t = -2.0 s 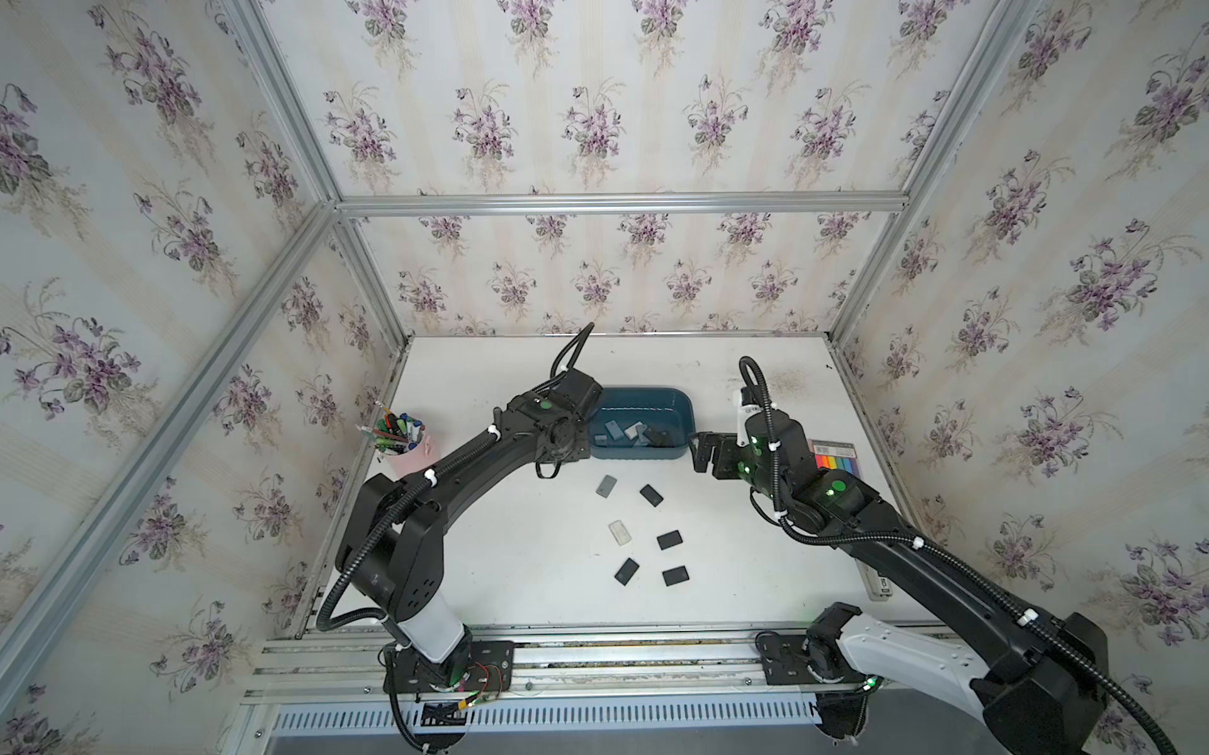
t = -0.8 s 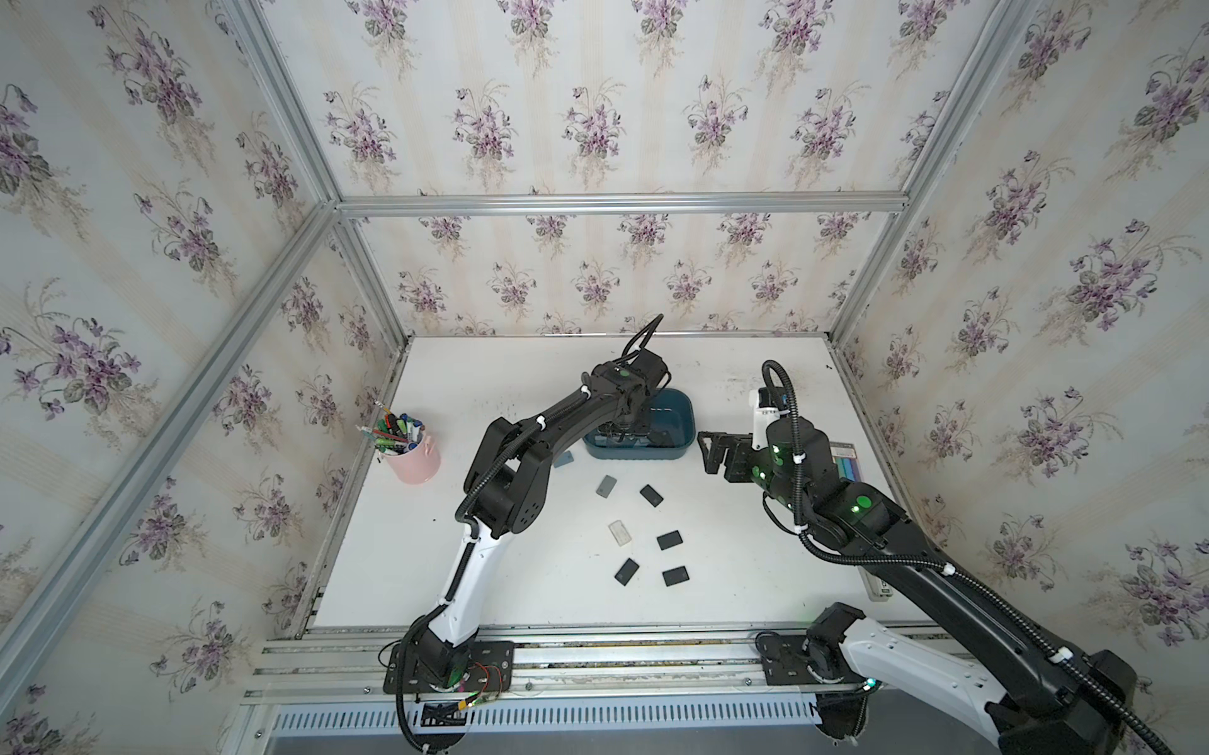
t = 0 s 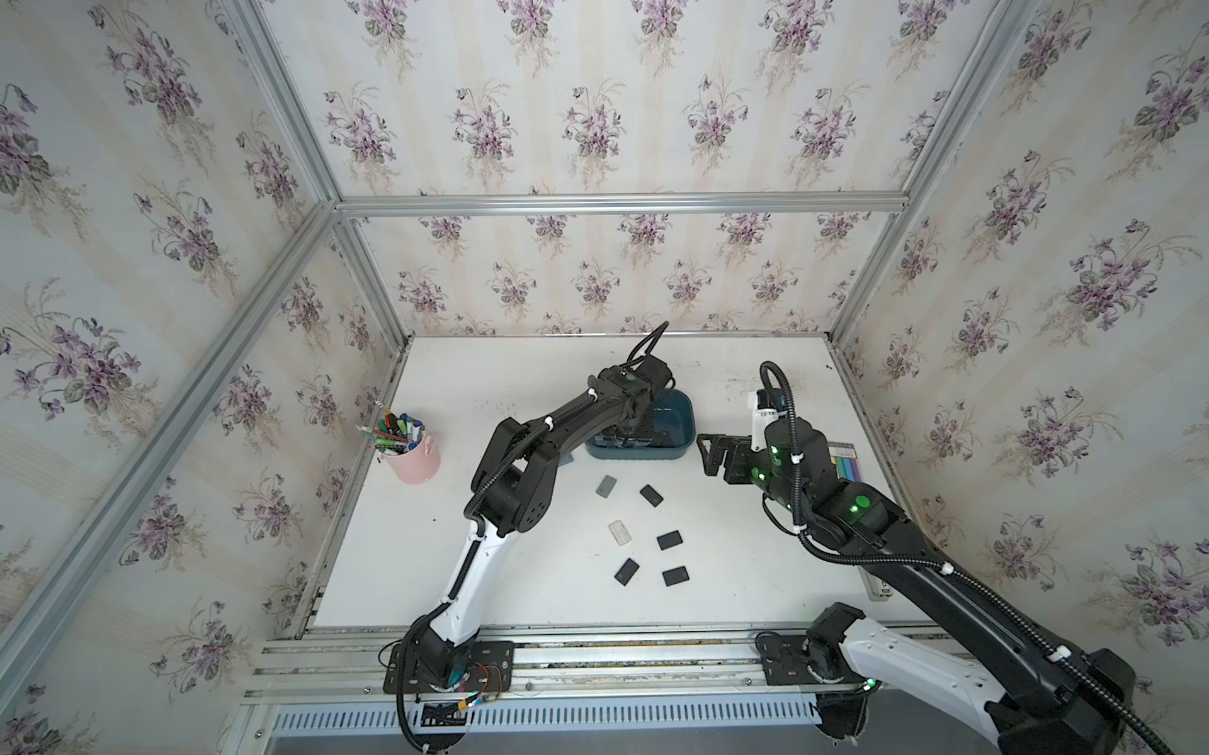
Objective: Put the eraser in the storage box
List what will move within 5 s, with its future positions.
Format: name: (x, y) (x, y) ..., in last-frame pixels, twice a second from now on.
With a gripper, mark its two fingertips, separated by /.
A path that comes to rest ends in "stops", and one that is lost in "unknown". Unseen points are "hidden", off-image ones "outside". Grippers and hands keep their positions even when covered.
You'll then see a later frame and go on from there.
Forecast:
left gripper: (623, 432)/(638, 436) (620, 432)/(646, 438) (623, 425)/(654, 427) (608, 411)/(637, 411) (568, 448)/(594, 447) (549, 475)/(576, 471) (538, 491)/(567, 485) (538, 491)/(567, 485) (540, 487)/(571, 479) stops
right gripper: (699, 440)/(708, 472) (695, 444)/(705, 474) (693, 462)/(701, 491) (667, 493)/(674, 521) (651, 494)/(660, 523) (646, 490)/(654, 518) (644, 489)/(650, 515) (648, 495)/(652, 515) (646, 453)/(650, 472) (644, 429)/(648, 447) (641, 420)/(645, 443)

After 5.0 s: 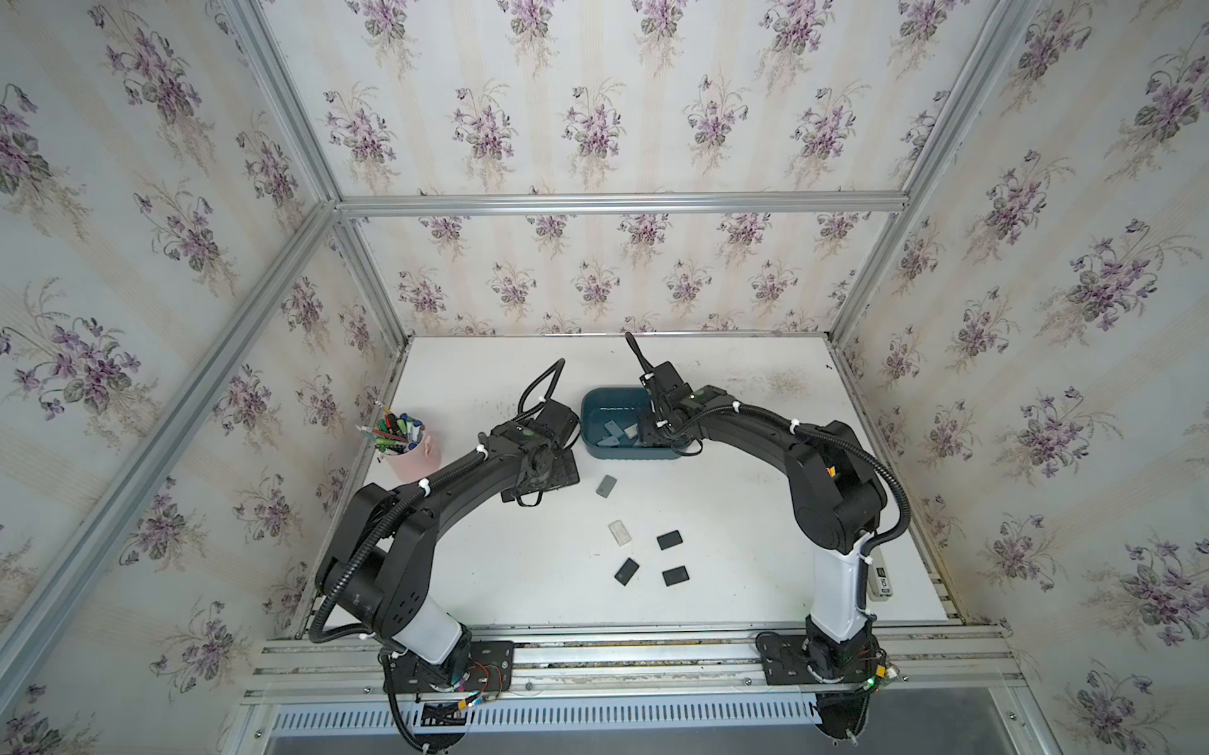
left gripper: (544, 485)/(574, 478) (546, 468)/(582, 461) (542, 464)/(586, 455) (542, 466)/(581, 453) (549, 463)/(574, 454) (551, 461)/(571, 454) (548, 458)/(569, 450) (548, 457)/(569, 449) (553, 442)/(574, 434) (592, 419)/(613, 414) (619, 421)/(644, 417)
right gripper: (640, 421)/(644, 444) (654, 400)/(656, 428) (673, 402)/(676, 430) (671, 407)/(676, 436) (668, 409)/(674, 439) (664, 412)/(669, 442) (660, 415)/(664, 443) (659, 415)/(663, 444) (665, 414)/(669, 444) (677, 418)/(682, 449) (688, 422)/(696, 454)

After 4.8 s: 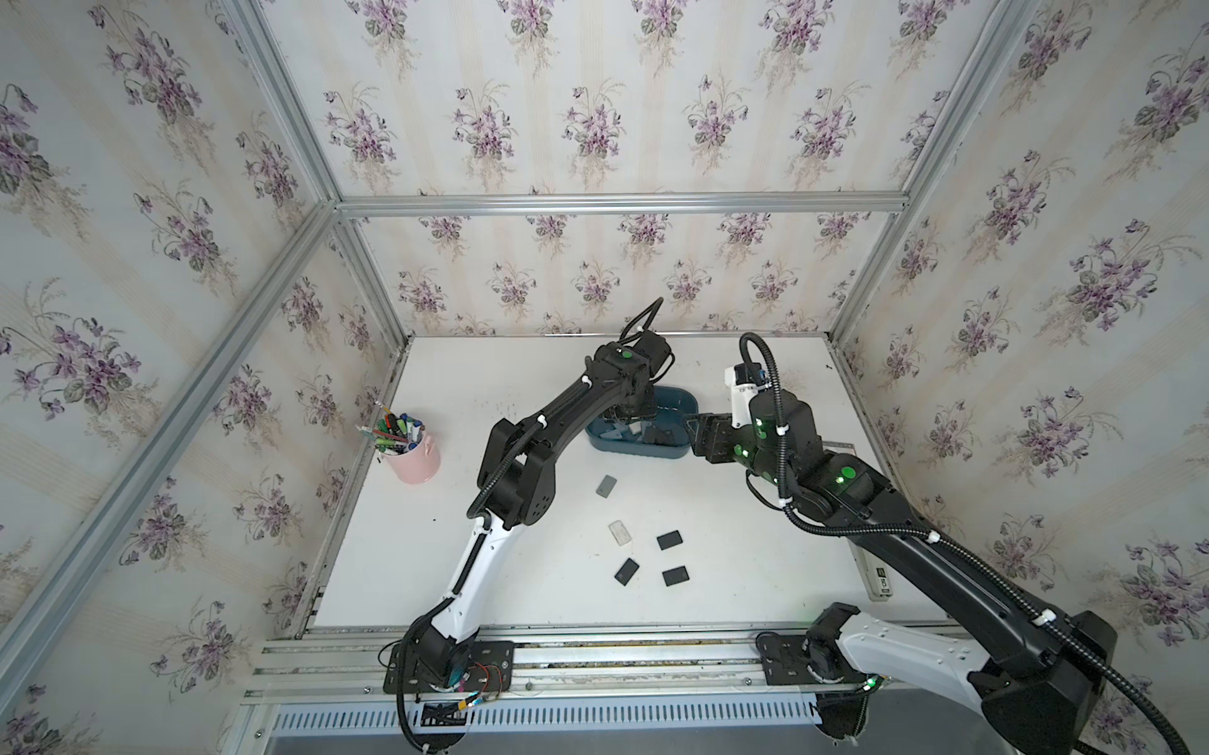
left gripper: (620, 421)/(640, 417) (618, 421)/(652, 415) (603, 413)/(635, 410) (586, 448)/(617, 444) (570, 483)/(600, 479) (553, 517)/(582, 513) stops
right gripper: (688, 421)/(695, 453) (689, 425)/(697, 457) (667, 496)/(676, 525) (664, 508)/(673, 536) (661, 519)/(669, 547) (657, 530)/(665, 559) (656, 539)/(663, 564) (659, 538)/(664, 561) (655, 512)/(661, 533) (653, 448)/(658, 468) (648, 421)/(654, 441)

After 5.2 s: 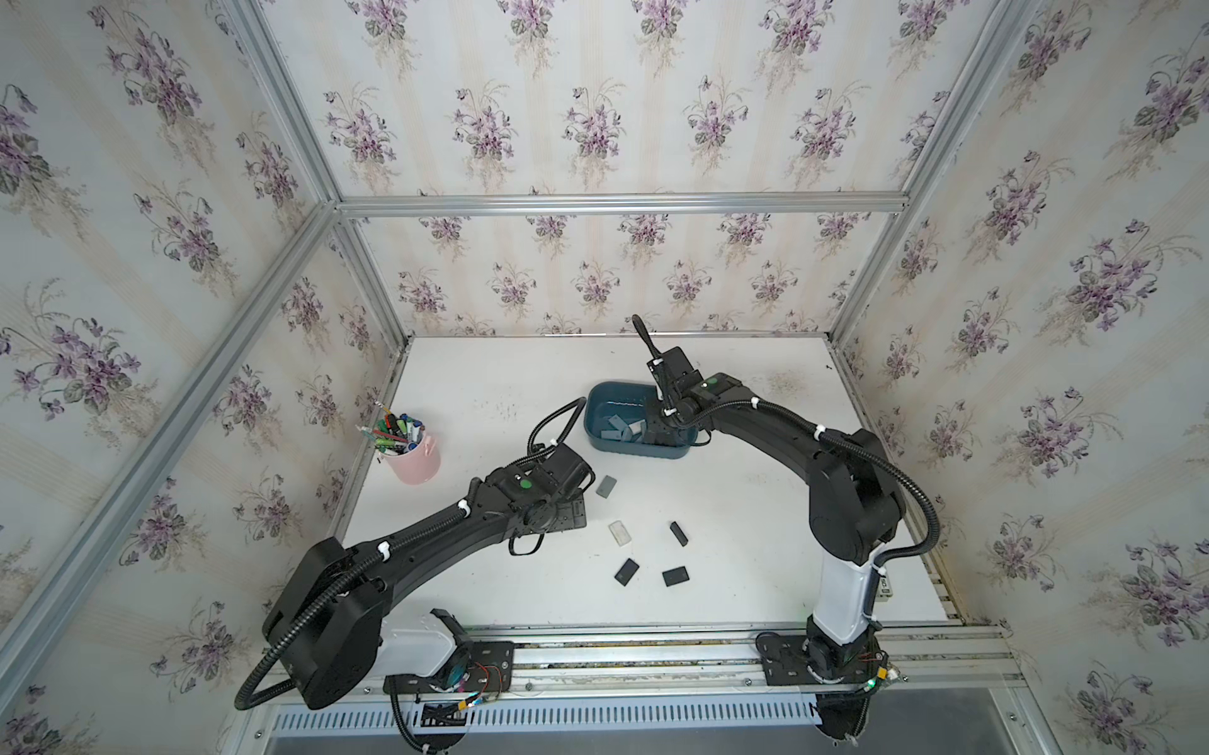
black eraser: (678, 532) (678, 532) hidden hidden hidden hidden hidden hidden hidden (663, 436) (663, 436)
left gripper: (553, 527)/(584, 523) (553, 527)/(584, 523) (553, 527)/(584, 523) (553, 527)/(584, 523) (553, 527)/(584, 523) (554, 527)/(585, 523) (555, 527)/(586, 523) (569, 519)/(602, 512) (582, 512)/(618, 501) (595, 504)/(633, 491) (593, 481)/(633, 483)
right gripper: (646, 419)/(652, 440) (669, 479)/(676, 508) (667, 517)/(676, 547) (667, 530)/(674, 555) (661, 525)/(667, 544) (650, 472)/(656, 490) (638, 419)/(646, 436) (658, 417)/(665, 439) (678, 415)/(684, 441) (693, 413)/(699, 445) (701, 417)/(712, 451)

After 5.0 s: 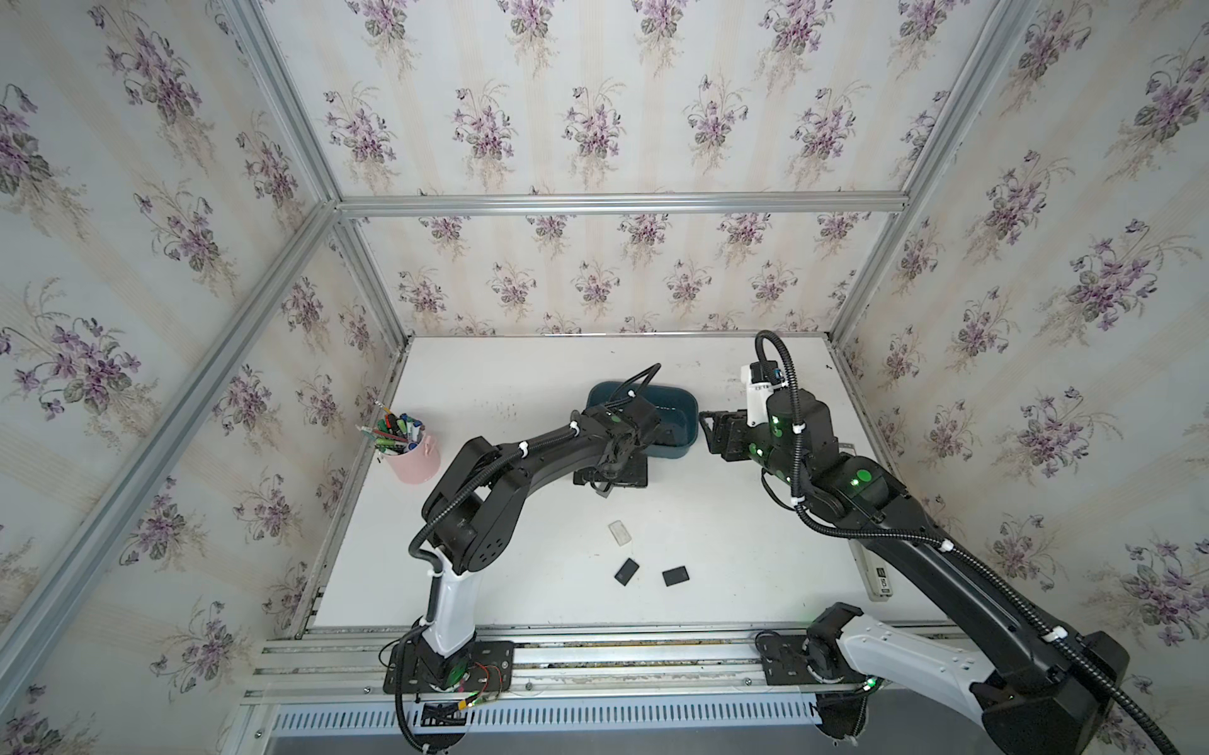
left gripper: (593, 481)/(633, 483) (589, 479)/(623, 491) (595, 482)/(619, 491) (595, 484)/(615, 492) (592, 486)/(613, 494) (589, 489)/(610, 496) (605, 461)/(625, 467) (620, 432)/(639, 438) (630, 415)/(648, 421) stops

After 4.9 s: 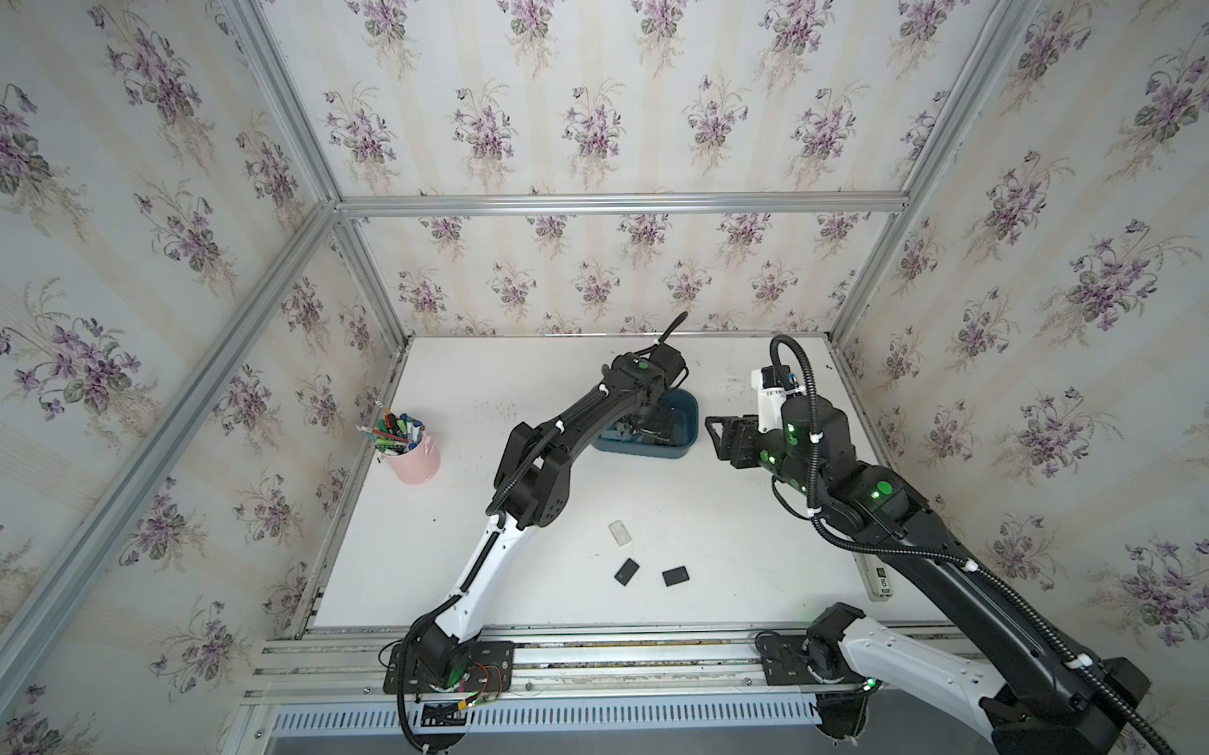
left gripper: (625, 415)/(656, 425) (620, 418)/(649, 426) (614, 421)/(642, 427) (580, 487)/(610, 489) (561, 510)/(591, 512) (556, 524)/(587, 526) (558, 533)/(588, 535) (560, 541)/(590, 543) (563, 544)/(593, 546) stops
right gripper: (707, 421)/(720, 457) (692, 448)/(706, 481) (678, 476)/(691, 506) (663, 578)/(674, 606) (663, 583)/(673, 612) (658, 575)/(666, 604) (660, 578)/(667, 603) (662, 582)/(669, 603) (661, 578)/(667, 597) (659, 561)/(664, 579) (652, 467)/(656, 486)

